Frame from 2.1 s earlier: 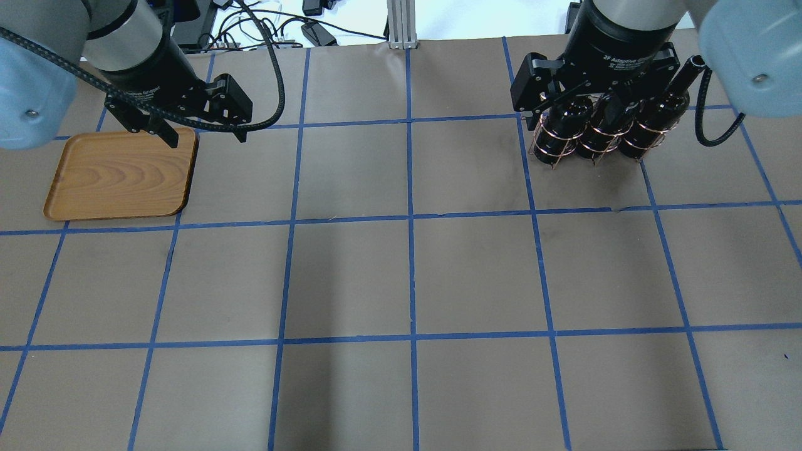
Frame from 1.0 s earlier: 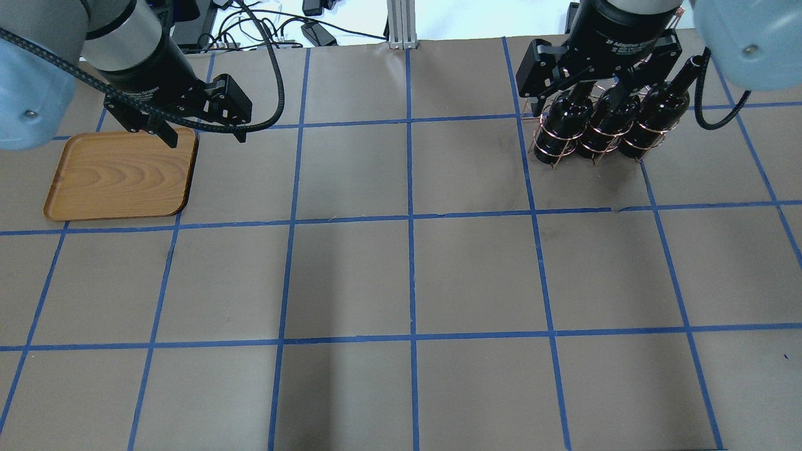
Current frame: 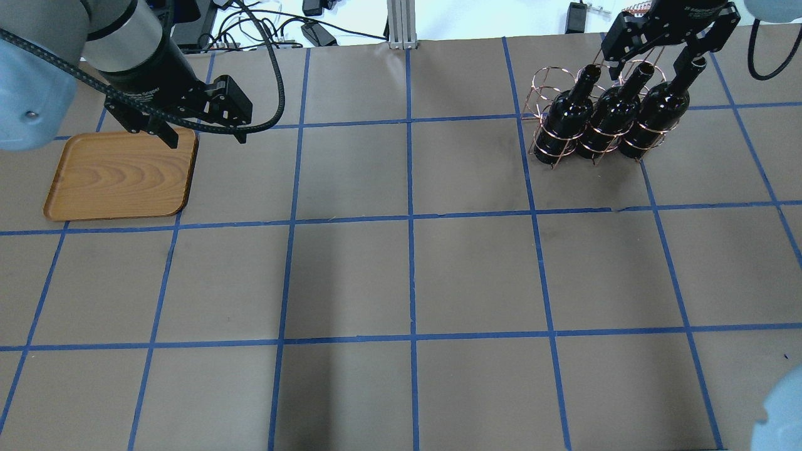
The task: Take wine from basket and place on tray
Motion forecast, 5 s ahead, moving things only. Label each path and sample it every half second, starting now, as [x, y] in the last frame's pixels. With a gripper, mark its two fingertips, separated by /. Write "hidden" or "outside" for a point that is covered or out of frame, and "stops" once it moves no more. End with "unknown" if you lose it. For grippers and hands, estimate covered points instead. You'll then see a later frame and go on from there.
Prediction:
dark wine bottle: [612, 116] [612, 116] [612, 116] [615, 112] [625, 99] [642, 84] [585, 117] [498, 171] [443, 199] [392, 225] [393, 230]
robot's left gripper: [178, 142]/[241, 137] [178, 143]/[241, 137] [178, 142]/[241, 137] [178, 142]/[241, 137] [176, 141]/[239, 136] [171, 138]/[234, 132] [162, 134]/[225, 126] [148, 131]/[211, 123] [114, 128]/[177, 124] [99, 130]/[163, 126] [96, 131]/[160, 126]
robot's right gripper: [617, 74]/[677, 68] [612, 76]/[667, 70] [614, 82]/[656, 77] [634, 81]/[653, 79] [652, 44]/[673, 42] [677, 34]/[702, 33] [607, 101]/[632, 102] [484, 137]/[506, 141] [390, 177]/[410, 183] [385, 194]/[404, 199] [385, 198]/[405, 203]

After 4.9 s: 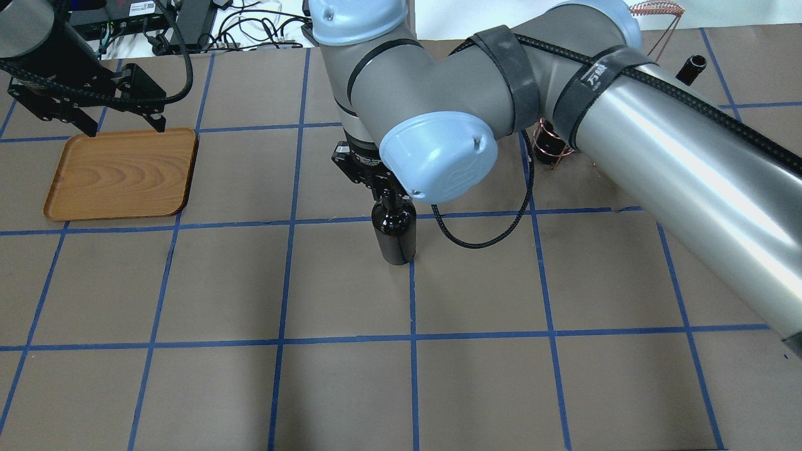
robot's left gripper: [96, 131]/[160, 126] [96, 131]/[160, 127] [97, 131]/[161, 127] [106, 132]/[168, 127] [159, 131]/[221, 129] [252, 143]/[315, 145] [321, 166]/[383, 170] [360, 190]/[417, 197] [367, 204]/[415, 210] [372, 202]/[408, 207] [377, 198]/[406, 203]
robot's right gripper: [385, 198]/[405, 203] [385, 198]/[404, 203] [368, 191]/[419, 204] [409, 147]/[470, 155] [538, 102]/[606, 101] [556, 93]/[628, 92] [554, 95]/[624, 93] [555, 95]/[625, 93] stops

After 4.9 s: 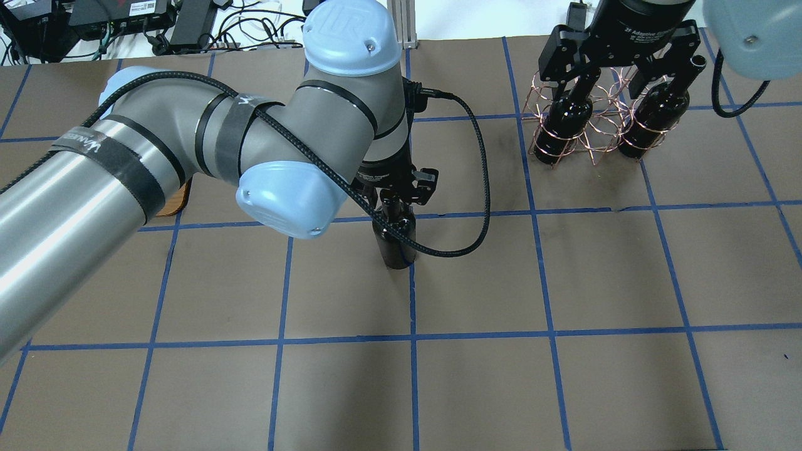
dark wine bottle: [395, 232] [396, 232] [370, 207] [275, 162] [158, 137] [110, 132] [103, 130] [100, 136] [98, 141] stops
robot's left gripper: [376, 199]/[407, 203] [382, 199]/[402, 202] [348, 166]/[368, 168] [232, 104]/[252, 106] [97, 92]/[116, 94] [53, 85]/[71, 87] [40, 92]/[57, 95] [43, 99]/[59, 102] [37, 98]/[64, 103] [3, 91]/[54, 97] [33, 96]/[93, 97]

